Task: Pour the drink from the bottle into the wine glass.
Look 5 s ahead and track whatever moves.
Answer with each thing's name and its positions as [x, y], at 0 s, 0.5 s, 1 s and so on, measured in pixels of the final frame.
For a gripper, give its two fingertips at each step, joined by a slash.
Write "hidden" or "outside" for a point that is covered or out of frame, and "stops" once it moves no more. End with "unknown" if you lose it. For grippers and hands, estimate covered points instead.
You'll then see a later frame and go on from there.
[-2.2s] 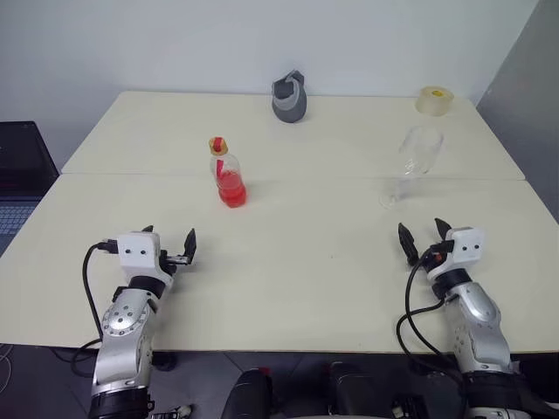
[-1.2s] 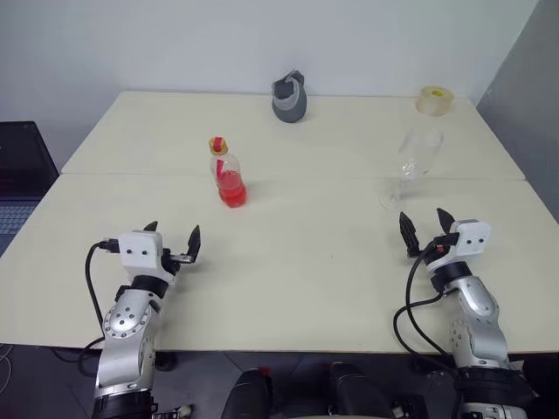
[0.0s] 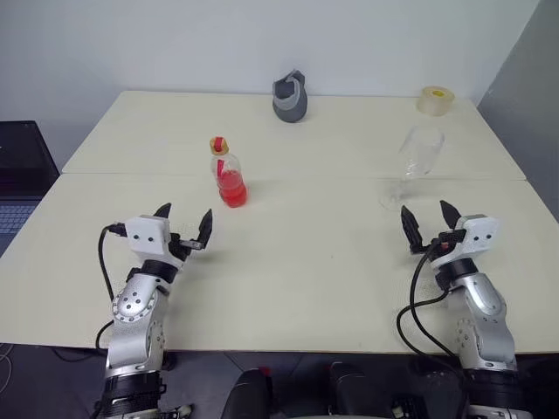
plastic bottle of red drink: [227, 175] [227, 175] [227, 175] [227, 175] [248, 179] [284, 197] [308, 216] [312, 225] [312, 227] [315, 225] [326, 229]
yellow bottle cap with red stripe: [218, 145] [218, 145] [218, 145] [218, 145] [243, 150] [283, 169] [312, 189] [315, 199] [314, 200] [317, 196] [332, 201]
left gripper: [170, 203]/[211, 209] [188, 193]/[226, 199] [203, 184]/[239, 190] [218, 175]/[252, 182] [237, 178]/[267, 186] [275, 194]/[297, 206] [303, 212]/[321, 227] [309, 220]/[325, 237] [309, 221]/[325, 238] [311, 217]/[328, 233] [324, 223]/[339, 240]
right gripper: [403, 205]/[440, 200] [373, 219]/[405, 203] [347, 235]/[373, 208] [321, 251]/[341, 214] [317, 232]/[340, 197] [309, 216]/[335, 181] [300, 202]/[321, 177] [302, 206]/[311, 187] [309, 211]/[318, 187] [311, 204]/[331, 176] [307, 192]/[331, 175]

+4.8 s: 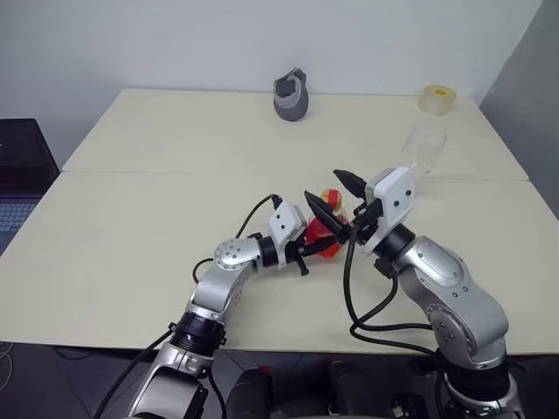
yellow bottle cap with red stripe: [331, 199] [332, 203] [335, 205] [339, 202] [343, 200] [338, 203] [338, 204] [338, 204] [339, 203] [340, 203] [341, 196]
right gripper: [305, 191]/[334, 171] [310, 193]/[326, 180] [313, 196]/[329, 181] [316, 193]/[339, 175] [319, 190]/[349, 168] [329, 205]/[358, 178] [315, 203]/[344, 176] [343, 208]/[371, 183] [331, 212]/[356, 188] [324, 202]/[342, 185] [326, 194]/[337, 183]

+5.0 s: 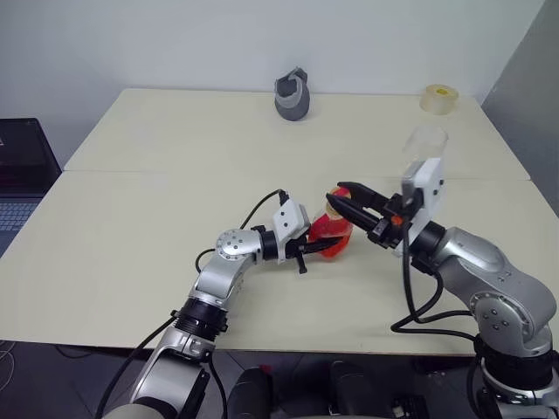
plastic bottle of red drink: [332, 229] [330, 229] [332, 238] [297, 221] [224, 179] [206, 178] [205, 177] [208, 176] [199, 177] stops
yellow bottle cap with red stripe: [341, 196] [394, 225] [416, 260] [415, 270] hidden hidden hidden [412, 267] [406, 265] stops
clear wine glass: [417, 166] [417, 166] [417, 167] [423, 168] [421, 167] [418, 166] [416, 165] [419, 167] [411, 163] [410, 163] [394, 164]
left gripper: [330, 221]/[344, 237] [331, 222]/[343, 240] [335, 232]/[345, 251] [295, 215]/[309, 230] [212, 176]/[237, 183] [194, 178]/[221, 184] [191, 193]/[225, 202] [232, 203]/[262, 225] [272, 193]/[289, 231] [275, 190]/[291, 228] [271, 190]/[287, 227]
right gripper: [326, 194]/[337, 183] [379, 221]/[390, 213] [400, 262]/[418, 252] [364, 269]/[388, 246] [299, 241]/[318, 207] [285, 241]/[303, 205] [311, 240]/[334, 204] [365, 219]/[399, 203] [381, 197]/[417, 193] [381, 185]/[412, 181] [379, 182]/[390, 181]

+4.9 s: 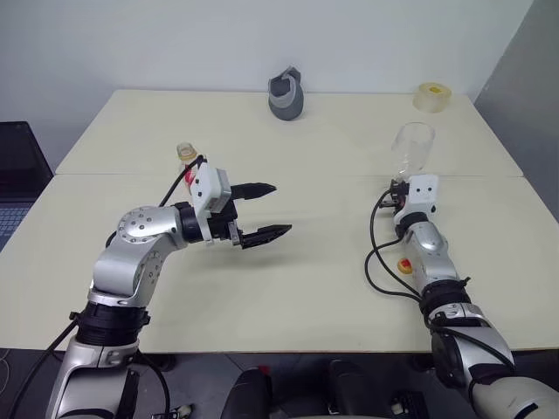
plastic bottle of red drink: [197, 177] [199, 177] [200, 177] [200, 177] [201, 177] [202, 177] [205, 177] [208, 177] [210, 176] [225, 165] [259, 138]
clear wine glass: [407, 163] [340, 168] [303, 179] [296, 185] stops
left gripper: [277, 188]/[293, 226] [246, 199]/[264, 233] [228, 199]/[250, 230] [224, 195]/[248, 226] [210, 197]/[238, 223] [179, 205]/[215, 219] [173, 207]/[209, 216] [185, 193]/[216, 201] [196, 180]/[223, 187] [213, 163]/[237, 171] [244, 135]/[266, 147]
right gripper: [393, 180]/[404, 179] [325, 189]/[336, 187] [292, 200]/[303, 196] [280, 213]/[299, 200] [287, 228]/[309, 205] [313, 241]/[334, 211] [320, 254]/[338, 217] [317, 256]/[335, 217] [313, 258]/[332, 217] [307, 243]/[330, 204] [299, 209]/[329, 177]

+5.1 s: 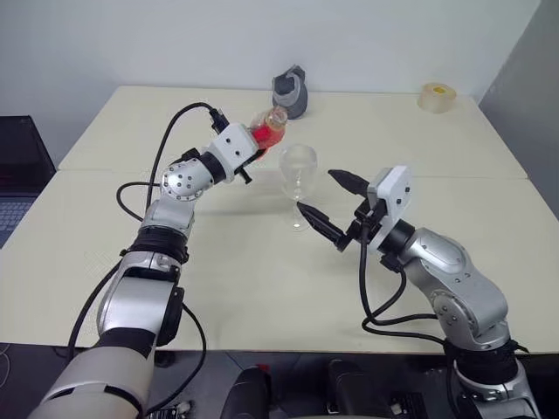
plastic bottle of red drink: [266, 133] [264, 129] [262, 126] [261, 125] [262, 121] stops
left gripper: [250, 129]/[272, 142] [254, 122]/[268, 139] [258, 115]/[264, 136] [262, 112]/[262, 135] [261, 107]/[261, 131] [260, 105]/[260, 129] [260, 103]/[260, 129] [260, 103]/[260, 128] [260, 103]/[260, 128] [259, 104]/[259, 128] [262, 99]/[262, 125]
right gripper: [297, 203]/[328, 171] [305, 207]/[337, 175] [314, 211]/[346, 179] [321, 214]/[353, 182] [321, 217]/[354, 185] [322, 221]/[354, 189] stops

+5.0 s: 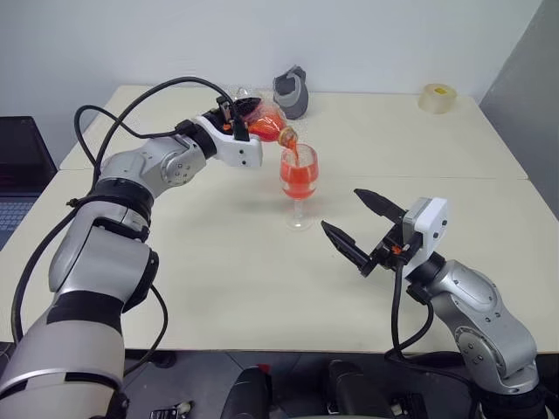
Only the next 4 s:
plastic bottle of red drink: [263, 117] [264, 117] [263, 118] [266, 116] [250, 119] [217, 139] [197, 171] stops
left gripper: [262, 99]/[262, 125] [263, 100]/[263, 125] [262, 102]/[262, 126] [265, 99]/[266, 124] [246, 109]/[256, 129] [206, 139]/[229, 147] [185, 168]/[210, 173] [182, 175]/[220, 182] [179, 184]/[212, 190]
right gripper: [321, 221]/[354, 190] [321, 221]/[354, 190] [321, 221]/[354, 190] [320, 221]/[353, 190] [308, 225]/[338, 188] [291, 236]/[315, 192] [275, 243]/[295, 200] [273, 239]/[293, 196] [291, 236]/[313, 196]

